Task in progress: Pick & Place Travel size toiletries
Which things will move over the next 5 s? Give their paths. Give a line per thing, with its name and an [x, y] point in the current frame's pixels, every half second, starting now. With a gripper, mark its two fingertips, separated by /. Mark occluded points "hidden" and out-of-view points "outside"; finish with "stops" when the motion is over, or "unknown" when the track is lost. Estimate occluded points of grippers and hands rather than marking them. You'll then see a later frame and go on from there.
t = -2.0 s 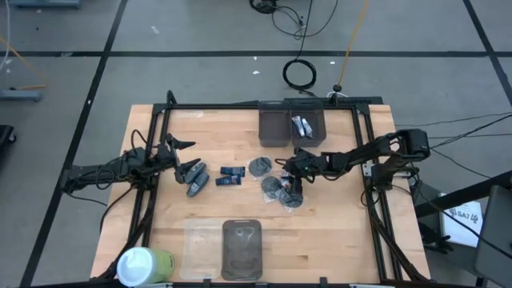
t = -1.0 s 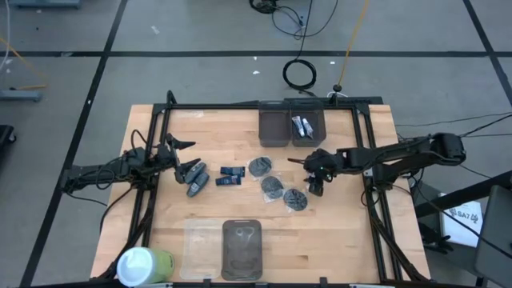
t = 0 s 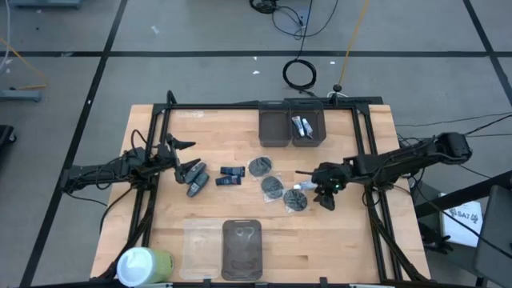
small white toothpaste tube: [306, 186] [306, 186] [306, 186] [306, 187] [305, 188] [304, 189] [303, 186] [302, 182] [301, 178] [302, 164] [303, 151]
robot's right gripper: [313, 200]/[314, 193] [315, 189]/[315, 181] [306, 190]/[306, 180] [304, 192]/[304, 183] [305, 191]/[304, 184] [305, 189]/[304, 185] [304, 189]/[304, 186] [302, 186]/[302, 184] [300, 180]/[300, 178] [302, 164]/[303, 162] [302, 153]/[304, 151]

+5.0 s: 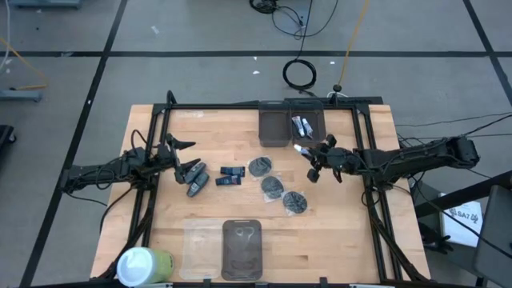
small white toothpaste tube: [303, 151] [309, 131] [308, 121] [308, 121] [308, 122] [311, 129] stops
robot's right gripper: [302, 153]/[304, 151] [307, 128]/[309, 126] [307, 123]/[308, 122] [307, 123]/[309, 122] [307, 123]/[309, 122] [305, 125]/[311, 120] [296, 133]/[300, 126] [290, 179]/[289, 170] [292, 200]/[291, 192] [295, 205]/[293, 194] [295, 203]/[293, 196]

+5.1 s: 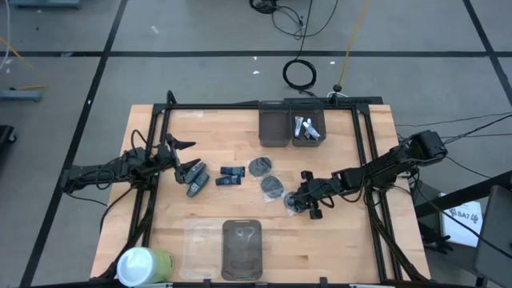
plastic-wrapped dark round pad: [295, 202] [294, 201] [294, 201] [294, 200] [293, 200] [292, 198] [290, 195] [289, 187] [289, 177] [288, 161] [287, 145]
robot's right gripper: [295, 203]/[293, 196] [294, 201]/[294, 197] [294, 199]/[294, 199] [294, 199]/[294, 199] [292, 198]/[292, 198] [291, 195]/[291, 195] [292, 195]/[292, 195] [290, 185]/[290, 185] [290, 179]/[290, 179] [286, 166]/[286, 166] [286, 148]/[286, 148]

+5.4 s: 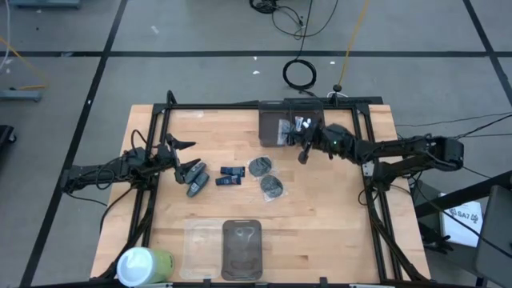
plastic-wrapped dark round pad: [286, 133] [278, 126] [276, 122] [276, 121] [276, 125] stops
robot's right gripper: [290, 133]/[290, 133] [282, 128]/[282, 128] [276, 119]/[276, 119] [277, 120]/[277, 120] [276, 120]/[278, 118] [271, 124]/[273, 119] [268, 164]/[267, 157] [276, 180]/[276, 173] [273, 187]/[273, 180] stops

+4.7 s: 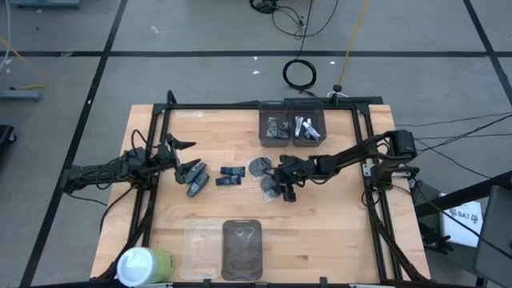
plastic-wrapped dark round pad: [271, 186] [270, 187] [270, 188] [270, 188] [270, 188] [271, 188] [272, 188] [280, 186] [290, 184] [299, 183] [301, 182]
robot's right gripper: [271, 187]/[271, 178] [274, 189]/[273, 180] [275, 187]/[274, 182] [274, 186]/[274, 184] [274, 185]/[274, 185] [274, 185]/[274, 185] [274, 184]/[274, 184] [279, 181]/[279, 181] [290, 179]/[290, 179] [298, 179]/[298, 179] [301, 178]/[301, 178]

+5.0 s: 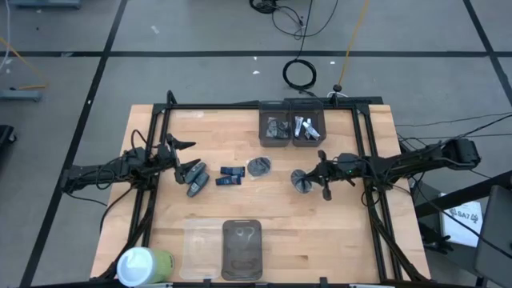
plastic-wrapped dark round pad: [302, 182] [301, 181] [299, 178] [298, 177] [298, 170] [299, 157] [301, 149] [293, 136] [277, 123] stops
robot's right gripper: [302, 178]/[302, 178] [302, 177]/[302, 177] [300, 175]/[300, 175] [299, 173]/[299, 173] [299, 170]/[299, 170] [303, 151]/[303, 151] [304, 147]/[304, 147] [299, 135]/[299, 135] [281, 120]/[281, 120] [275, 122]/[275, 122] [275, 123]/[275, 123]

